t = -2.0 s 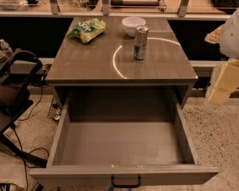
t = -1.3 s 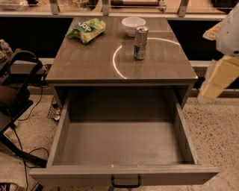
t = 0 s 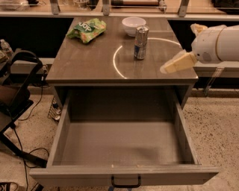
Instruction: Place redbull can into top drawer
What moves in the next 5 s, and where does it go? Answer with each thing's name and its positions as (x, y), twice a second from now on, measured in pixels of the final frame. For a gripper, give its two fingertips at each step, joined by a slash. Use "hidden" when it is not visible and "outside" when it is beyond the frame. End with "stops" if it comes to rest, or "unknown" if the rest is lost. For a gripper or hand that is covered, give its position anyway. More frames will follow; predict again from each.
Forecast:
silver and blue Red Bull can: (141, 43) (141, 43) (141, 43) (141, 43) (141, 43) (141, 43) (141, 43) (139, 43) (137, 44) (142, 41) (152, 37)
robot gripper: (162, 70)/(192, 26) (154, 62)/(187, 26) (147, 55)/(181, 26) (139, 49)/(175, 27) (132, 47)/(165, 31) (127, 47)/(159, 30) (129, 41)/(149, 32) (132, 39)/(143, 33) (130, 39)/(141, 33) (134, 36)/(146, 29) (143, 33)/(157, 25)

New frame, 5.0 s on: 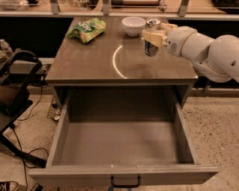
silver and blue Red Bull can: (152, 37) (174, 47) (188, 63) (176, 75) (163, 87) (152, 97) (142, 106) (131, 113) (123, 118) (118, 122) (115, 123)
robot gripper: (143, 33)/(157, 25) (163, 43)/(180, 34) (177, 59)/(195, 49) (165, 71)/(182, 62) (154, 84)/(169, 75) (143, 96)/(157, 86) (133, 105)/(146, 95) (124, 112)/(135, 102) (115, 118)/(127, 108) (110, 121)/(121, 111) (107, 122)/(118, 113)

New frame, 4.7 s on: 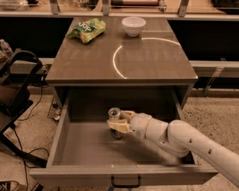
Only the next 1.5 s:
silver and blue Red Bull can: (116, 123) (114, 123) (113, 124) (106, 116)
robot gripper: (108, 122)/(119, 112) (107, 122)/(118, 113) (105, 123)/(116, 113) (102, 132)/(123, 107)

